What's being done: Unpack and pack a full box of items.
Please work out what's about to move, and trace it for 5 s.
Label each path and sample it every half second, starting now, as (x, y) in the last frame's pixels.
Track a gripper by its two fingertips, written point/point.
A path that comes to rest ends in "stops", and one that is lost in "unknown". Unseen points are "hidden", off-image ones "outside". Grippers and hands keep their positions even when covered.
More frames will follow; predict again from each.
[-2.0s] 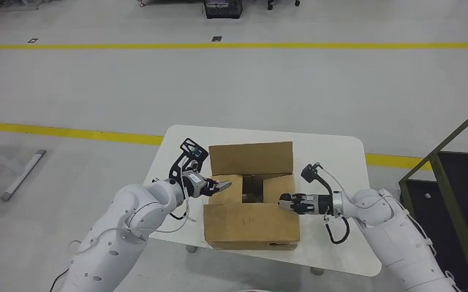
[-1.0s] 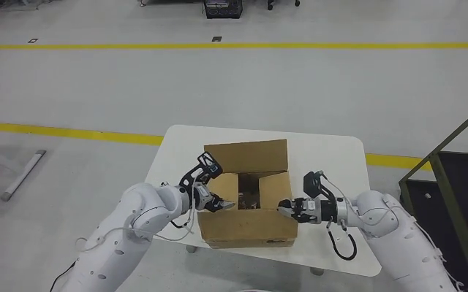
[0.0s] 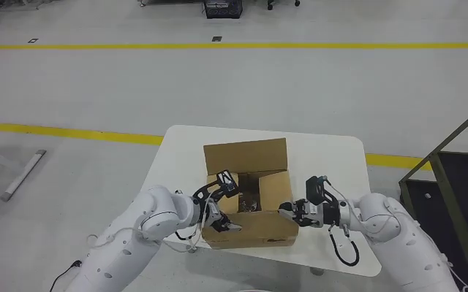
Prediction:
brown cardboard box: (249, 197) (244, 192) (239, 186) (236, 185) (235, 186) (235, 189) (236, 192) (234, 193) (231, 193) (228, 194) (224, 196)
clear plastic water bottle: (245, 207) (241, 205) (238, 202) (235, 201) (235, 202) (235, 202) (235, 202) (233, 203) (230, 203) (227, 204) (225, 206)
green-handled adjustable wrench: (256, 216) (252, 211) (249, 206) (246, 205) (246, 206) (246, 207) (246, 207) (244, 207) (241, 208) (238, 210) (235, 212)
left gripper: (241, 227)/(238, 228) (240, 222)/(237, 223) (239, 217)/(237, 218) (238, 219)/(236, 220) (239, 225)/(237, 226) (240, 230)/(237, 231) (241, 223)/(238, 224) (239, 211)/(236, 212) (235, 200)/(233, 203) (231, 196)/(228, 199) (215, 187)/(222, 204)
right gripper: (278, 211)/(280, 207) (280, 211)/(284, 200) (282, 211)/(287, 193) (284, 197)/(289, 184) (275, 194)/(277, 189) (266, 206)/(268, 203) (263, 217)/(265, 213) (265, 217)/(267, 214) (270, 211)/(272, 208) (277, 203)/(279, 200) (286, 192)/(288, 189)

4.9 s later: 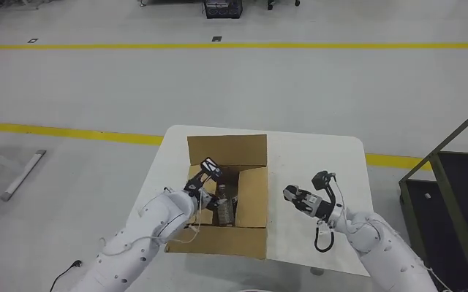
brown cardboard box: (224, 196) (224, 196) (223, 196) (228, 196) (239, 197) (250, 199) (260, 202) (263, 202) (263, 202) (262, 202) (252, 203)
clear plastic water bottle: (225, 206) (225, 206) (224, 206) (227, 206) (237, 206) (247, 209) (257, 211) (259, 212) (259, 212) (259, 212) (245, 212)
small white spray bottle: hidden hidden hidden hidden hidden hidden (244, 211) (244, 211) (244, 211) (244, 211) (230, 211)
green-handled adjustable wrench: (235, 212) (235, 212) (235, 212) (237, 211) (248, 211) (258, 213) (268, 216) (271, 216) (271, 216) (270, 216) (262, 217)
left gripper: (227, 199)/(223, 203) (203, 176)/(220, 203) (200, 179)/(216, 200) (205, 185)/(217, 197) (218, 188)/(220, 194) (217, 186)/(216, 191) (216, 184)/(213, 187) (211, 185)/(207, 188) (208, 183)/(204, 186) (224, 176)/(221, 179) (251, 189)/(248, 192)
right gripper: (283, 192)/(286, 190) (288, 193)/(291, 190) (289, 195)/(291, 192) (290, 192)/(293, 190) (293, 190)/(295, 188) (291, 193)/(294, 191) (289, 196)/(292, 194) (289, 197)/(292, 194) (295, 192)/(298, 189) (306, 194)/(309, 192) (299, 204)/(301, 201)

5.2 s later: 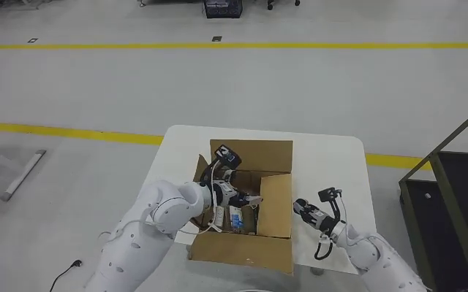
clear plastic water bottle: (235, 212) (245, 213) (246, 213) (246, 212) stops
left gripper: (263, 198)/(260, 201) (275, 206)/(267, 207) (278, 213)/(267, 213) (278, 215)/(267, 214) (276, 213)/(266, 213) (276, 211)/(269, 212) (284, 207)/(279, 209) (301, 211)/(296, 212) (317, 214)/(312, 216) (317, 214)/(313, 215) (294, 207)/(290, 209)
right gripper: (293, 205)/(296, 202) (312, 197)/(314, 194) (314, 198)/(317, 195) (306, 203)/(310, 200) (295, 208)/(299, 205) (288, 210)/(291, 207) (291, 208)/(294, 205) (312, 201)/(316, 199) (334, 195)/(337, 193) (340, 189)/(344, 187) (324, 184)/(328, 181)

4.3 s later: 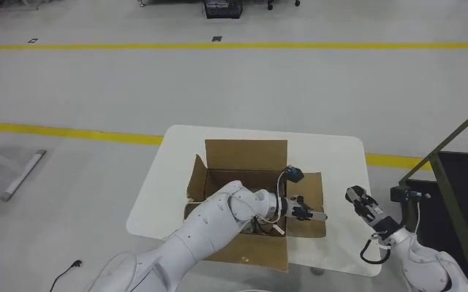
brown cardboard box: (241, 203) (241, 203) (241, 203) (241, 203) (241, 203) (241, 203) (241, 203) (242, 203) (248, 203) (259, 201) (262, 200)
clear plastic water bottle: (242, 212) (242, 212) (242, 212) (242, 212) (242, 212) (242, 212) (242, 212) (242, 212) (247, 211) (256, 210) (259, 209)
small white spray bottle: hidden hidden hidden (217, 212) (217, 212) (217, 212) (217, 212) (217, 212) (222, 211) (233, 209) (237, 207)
green-handled adjustable wrench: (253, 218) (253, 218) (253, 218) (253, 218) (253, 218) (253, 218) (253, 218) (253, 218) (258, 217) (266, 215) (269, 215)
round metal flange: (263, 218) (263, 218) (263, 218) (263, 218) (263, 218) (263, 218) (263, 218) (263, 217) (267, 216) (276, 215) (279, 216)
left gripper: (327, 217)/(322, 218) (303, 210)/(299, 211) (279, 203)/(275, 205) (260, 198)/(257, 200) (261, 198)/(257, 200) (258, 195)/(255, 197) (254, 193)/(251, 196) (252, 195)/(249, 197) (252, 195)/(249, 197) (252, 195)/(249, 197) (258, 195)/(254, 198)
right gripper: (347, 191)/(350, 189) (330, 186)/(334, 184) (314, 181)/(318, 178) (300, 179)/(303, 176) (295, 189)/(300, 184) (306, 188)/(316, 182) (301, 193)/(307, 191) (296, 196)/(299, 198) (309, 194)/(312, 195) (319, 193)/(322, 194) (322, 190)/(334, 187)

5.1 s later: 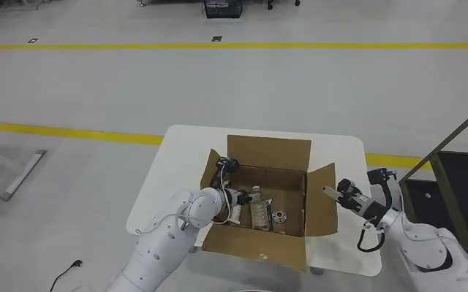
brown cardboard box: (262, 200) (260, 199) (257, 198) (255, 197) (253, 196) (251, 195) stops
clear plastic water bottle: (259, 209) (257, 208) (254, 207) (252, 206) (250, 206) (248, 205) (246, 204) (246, 204) (246, 204) (247, 200) (246, 195)
green-handled adjustable wrench: (269, 215) (267, 214) (265, 213) (263, 212) (261, 211) stops
round metal flange: (279, 216) (277, 215) (275, 213) (273, 212) (271, 210) (269, 209) stops
left gripper: (260, 196)/(256, 199) (257, 196)/(256, 199) (253, 196)/(256, 200) (250, 197)/(256, 201) (246, 197)/(256, 201) (243, 198)/(257, 202) (239, 198)/(256, 202) (238, 199)/(254, 202) (239, 199)/(253, 202) (241, 195)/(255, 198) (240, 190)/(255, 193)
right gripper: (323, 188)/(339, 183) (327, 187)/(341, 182) (331, 185)/(343, 182) (335, 184)/(345, 181) (339, 183)/(347, 180) (343, 181)/(349, 179) (346, 180)/(350, 179) (346, 180)/(350, 179) (346, 180)/(350, 179) (336, 183)/(357, 177) (323, 187)/(345, 178)

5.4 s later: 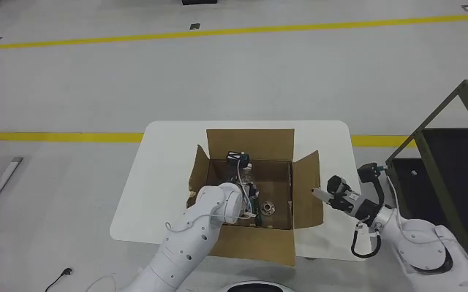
brown cardboard box: (249, 194) (249, 194) (249, 193) (261, 188) (266, 188) stops
clear plastic water bottle: (245, 191) (242, 189) (243, 189) (245, 183) (233, 169) (230, 167) (205, 165) (173, 168) (172, 172) (170, 184) (174, 201)
green-handled adjustable wrench: (258, 209) (257, 209) (256, 208) (267, 204) (271, 203) stops
round metal flange: (268, 208) (267, 208) (266, 208) (277, 204) (282, 202) stops
left gripper: (238, 185)/(254, 188) (235, 184)/(251, 187) (236, 183)/(252, 186) (238, 177)/(254, 181) (227, 163)/(245, 166) (224, 161)/(241, 164) (197, 159)/(215, 162) (165, 163)/(183, 164) (164, 166)/(183, 168) (163, 178)/(181, 182) (167, 197)/(183, 200)
right gripper: (312, 191)/(331, 180) (314, 188)/(319, 187) (315, 185)/(320, 184) (325, 176)/(330, 174) (331, 174)/(334, 173) (330, 175)/(333, 174) (330, 177)/(334, 175) (331, 177)/(340, 175) (335, 175)/(355, 169) (352, 172)/(369, 164) (359, 171)/(366, 168)

